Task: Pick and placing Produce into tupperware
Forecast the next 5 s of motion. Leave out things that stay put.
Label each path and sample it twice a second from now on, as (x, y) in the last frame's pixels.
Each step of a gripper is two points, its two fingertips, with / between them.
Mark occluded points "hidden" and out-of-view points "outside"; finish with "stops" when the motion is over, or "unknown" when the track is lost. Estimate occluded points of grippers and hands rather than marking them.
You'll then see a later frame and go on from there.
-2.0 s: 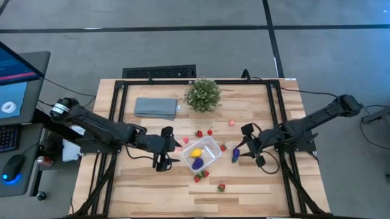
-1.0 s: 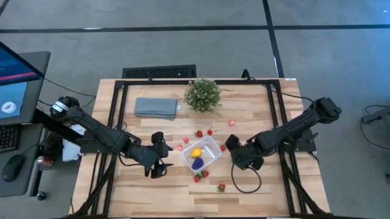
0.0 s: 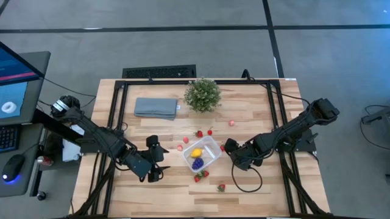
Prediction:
robot's right gripper: (241, 156)/(232, 151) (240, 157)/(231, 153) (239, 155)/(230, 151) (239, 156)/(231, 151) (238, 153)/(233, 148) (239, 153)/(233, 148) (239, 153)/(234, 148) (239, 153)/(234, 148) (239, 153)/(234, 148) (242, 152)/(238, 147) (240, 151)/(237, 145)

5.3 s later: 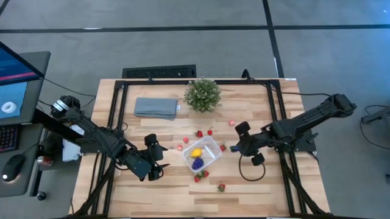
purple eggplant: (236, 148) (228, 147) (217, 147) (205, 151) (204, 151) (208, 150) stops
robot's left gripper: (168, 150)/(170, 163) (168, 150)/(170, 163) (168, 150)/(170, 163) (168, 151)/(169, 165) (167, 153)/(168, 167) (166, 151)/(168, 165) (164, 142)/(166, 154) (166, 139)/(169, 151) (170, 140)/(173, 152) (171, 136)/(174, 148) (174, 138)/(176, 149)
robot's right gripper: (240, 150)/(237, 144) (229, 150)/(226, 144) (218, 149)/(215, 143) (206, 152)/(203, 146) (205, 153)/(202, 147) (206, 154)/(202, 145) (222, 157)/(218, 146) (235, 159)/(232, 149) (240, 155)/(238, 148) (240, 154)/(239, 147) (238, 149)/(237, 143)

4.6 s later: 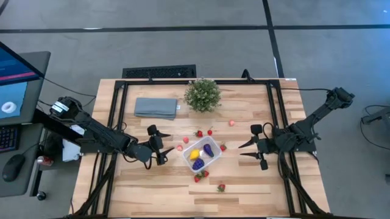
robot's left gripper: (171, 135)/(175, 147) (174, 138)/(176, 149) (178, 139)/(179, 149) (180, 141)/(181, 150) (181, 141)/(181, 151) (181, 142)/(181, 152) (181, 142)/(181, 151) (181, 142)/(181, 151) (181, 140)/(181, 150) (180, 141)/(180, 150) (182, 144)/(182, 151)

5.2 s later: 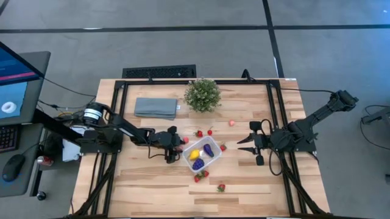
small pink fruit: (179, 148) (179, 148) (179, 148) (179, 148) (179, 148) (179, 147) (178, 147) (178, 147) (191, 152) (200, 154) (200, 153)
robot's left gripper: (185, 145)/(185, 152) (183, 146)/(183, 153) (182, 146)/(181, 154) (179, 146)/(179, 153) (179, 147)/(179, 152) (179, 147)/(179, 151) (177, 145)/(176, 149) (181, 144)/(180, 149) (197, 152)/(196, 157) (204, 152)/(202, 157) (203, 151)/(202, 156)

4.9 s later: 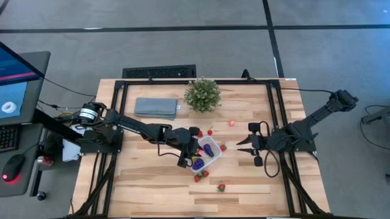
small pink fruit: (200, 152) (204, 158) stops
robot's left gripper: (203, 151)/(201, 156) (202, 148)/(199, 157) (189, 142)/(186, 150) (178, 135)/(177, 142) (179, 133)/(179, 140) (187, 133)/(186, 140) (187, 134)/(186, 141) stops

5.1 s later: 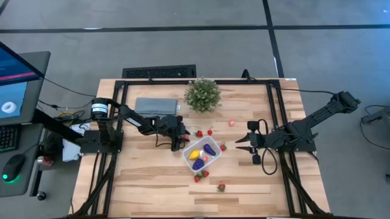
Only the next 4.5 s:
small pink fruit: (186, 138) (186, 136) (184, 134) (181, 131) (181, 137) (182, 144) (190, 150) (198, 154) (199, 156) (204, 157)
robot's left gripper: (190, 135)/(189, 141) (190, 136)/(189, 140) (189, 136)/(188, 140) (186, 129)/(186, 134) (186, 137)/(185, 142) (187, 144)/(186, 149) (195, 148)/(194, 153) (203, 154)/(201, 159) (203, 155)/(201, 159) (203, 151)/(200, 158)

